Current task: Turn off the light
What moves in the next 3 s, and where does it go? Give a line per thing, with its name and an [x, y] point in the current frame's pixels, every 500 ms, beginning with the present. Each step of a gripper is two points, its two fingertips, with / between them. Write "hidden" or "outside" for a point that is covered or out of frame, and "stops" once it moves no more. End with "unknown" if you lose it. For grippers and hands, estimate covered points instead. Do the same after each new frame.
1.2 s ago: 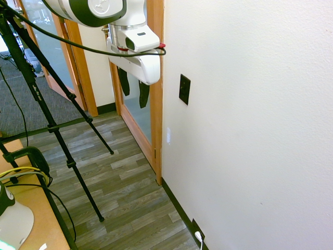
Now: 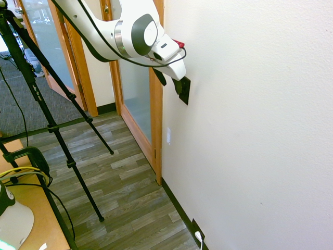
gripper: [179, 92]/[166, 85] [187, 90]/[175, 80] [189, 92]/[179, 84] [184, 89]/[180, 86] [183, 88]/[183, 88] [182, 92]/[182, 92] [182, 92]/[182, 92]

